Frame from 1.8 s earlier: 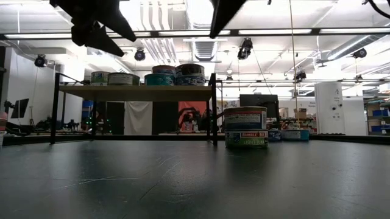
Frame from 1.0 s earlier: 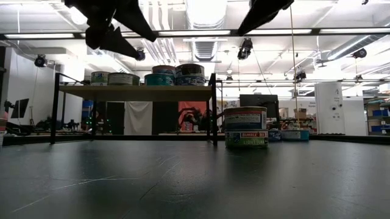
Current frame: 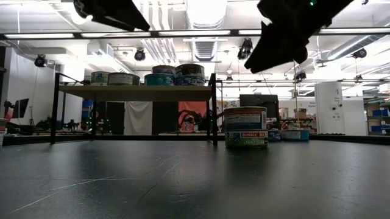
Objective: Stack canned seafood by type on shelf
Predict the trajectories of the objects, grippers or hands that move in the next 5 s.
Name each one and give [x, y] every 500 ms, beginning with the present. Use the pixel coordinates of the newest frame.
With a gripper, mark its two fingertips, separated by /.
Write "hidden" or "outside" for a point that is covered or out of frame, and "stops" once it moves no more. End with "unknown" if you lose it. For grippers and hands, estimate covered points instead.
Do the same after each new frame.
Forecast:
blue albacore tuna can: [267, 136] [267, 136] [267, 136] [267, 136] [267, 136] [267, 136] [267, 136] [268, 136] [272, 136] [278, 137] [284, 138]
left gripper: [149, 29]/[134, 30] [143, 61]/[141, 64] [167, 82]/[164, 84] [178, 72]/[176, 73] [169, 52]/[167, 53] [159, 35]/[156, 37] [155, 33]/[153, 35] stops
right gripper: [246, 66]/[253, 72] [252, 72]/[256, 75] [267, 91]/[269, 93] [276, 103]/[279, 105] [277, 106]/[279, 108] [270, 109]/[272, 110] [270, 120]/[272, 122] [273, 127]/[275, 127] [278, 129]/[280, 130] [284, 129]/[288, 130] [291, 125]/[295, 126]

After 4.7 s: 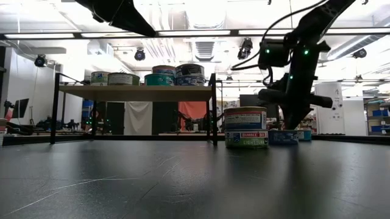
blue albacore tuna can: [281, 137] [286, 139] [292, 140] [297, 142] [297, 142] [273, 142] [260, 143] stops
left gripper: [155, 34]/[153, 36] [156, 34]/[154, 36] [157, 33]/[155, 35] [158, 33]/[156, 35] [158, 38]/[155, 43] [154, 47]/[152, 52] [172, 52]/[170, 57] [213, 78]/[210, 82] [231, 111]/[229, 115] [237, 111]/[234, 114] [236, 116]/[233, 120]
right gripper: [287, 129]/[291, 130] [294, 123]/[298, 124] [300, 116]/[304, 118] [307, 110]/[311, 113] [316, 133]/[319, 135] [301, 137]/[304, 139] [277, 127]/[282, 129] [274, 126]/[278, 128] [275, 126]/[279, 128] [280, 125]/[284, 127] [284, 121]/[289, 123]

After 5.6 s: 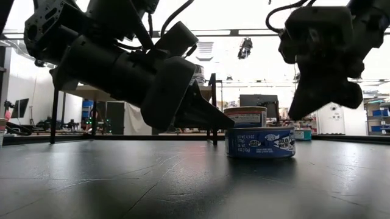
blue albacore tuna can: [260, 142] [259, 141] [256, 135] [245, 126] [260, 138] [274, 145] [277, 145] [283, 145] [286, 145] [288, 145] [288, 141]
left gripper: [235, 123]/[232, 127] [233, 124]/[231, 127] [231, 129]/[229, 132] [226, 141]/[224, 145] [223, 145]/[220, 149] [224, 143]/[222, 147] [224, 143]/[222, 147] [217, 144]/[214, 148] [213, 150]/[210, 154] stops
right gripper: [289, 116]/[295, 120] [293, 112]/[299, 117] [288, 106]/[298, 117] [273, 94]/[288, 116] [270, 76]/[280, 103] [284, 88]/[287, 107] [293, 118]/[297, 123] [299, 125]/[303, 127] [303, 125]/[307, 127] [305, 124]/[308, 126] [307, 122]/[310, 125]

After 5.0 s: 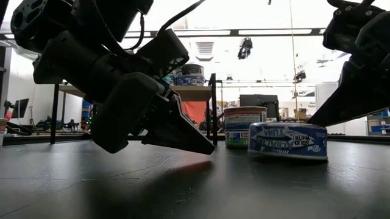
blue albacore tuna can: [288, 141] [289, 137] [289, 136] [290, 136] [290, 135] [290, 132] [291, 122] stops
left gripper: [214, 148]/[211, 153] [223, 138]/[220, 143] [231, 140]/[229, 144] [241, 147]/[238, 151] [255, 150]/[252, 155] [272, 149]/[269, 154] [290, 131]/[287, 136] [277, 121]/[274, 126] [281, 118]/[279, 123] [280, 119]/[277, 124] [278, 120]/[276, 125]
right gripper: [307, 122]/[310, 125] [311, 121]/[314, 123] [312, 120]/[315, 123] [312, 120]/[315, 123] [311, 119]/[314, 122] [311, 120]/[314, 123] [310, 126]/[314, 130] [307, 133]/[311, 138] [309, 108]/[315, 115] [295, 92]/[311, 102] [282, 77]/[307, 90]

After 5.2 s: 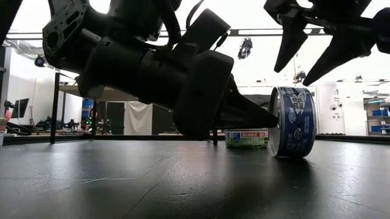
blue albacore tuna can: [293, 122] [294, 122] [294, 122] [291, 122] [293, 122] [290, 111] [275, 65] [243, 57] [211, 48] [186, 43] [189, 49]
left gripper: [278, 120]/[275, 125] [287, 114]/[284, 119] [285, 119]/[282, 123] [274, 120]/[271, 124] [270, 119]/[267, 123] [255, 105]/[252, 109] [205, 56]/[202, 59] [178, 36]/[174, 38] [150, 16]/[146, 17] [126, 1]/[122, 2] [118, 4]/[115, 7]
right gripper: [277, 71]/[305, 85] [274, 84]/[318, 99] [267, 91]/[316, 100] [266, 92]/[315, 104] [271, 96]/[311, 103] [275, 84]/[308, 89] [269, 40]/[295, 44] [238, 37]/[257, 41] [208, 34]/[220, 38] [184, 33]/[190, 38] [188, 40]/[192, 47]

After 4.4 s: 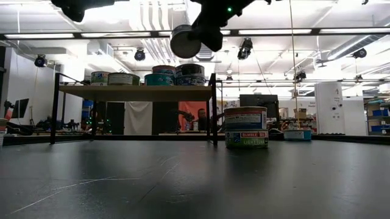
blue albacore tuna can: [186, 41] [189, 48] [191, 54] [191, 55] [191, 56] [190, 57] stops
left gripper: [128, 0]/[123, 1] [120, 4]/[116, 6] [113, 7]/[111, 11] [114, 9]/[112, 12] [114, 10]/[113, 14] [115, 12]/[113, 15] [116, 13]/[113, 16] [118, 18]/[115, 21] [122, 20]/[119, 22] [125, 12]/[122, 15] [128, 5]/[125, 7]
right gripper: [183, 32]/[190, 36] [187, 38]/[192, 45] [191, 44]/[194, 53] [191, 46]/[194, 56] [190, 47]/[193, 58] [189, 48]/[192, 57] [191, 47]/[193, 51] [197, 44]/[199, 46] [205, 44]/[207, 45] [208, 53]/[210, 55] [204, 66]/[206, 68]

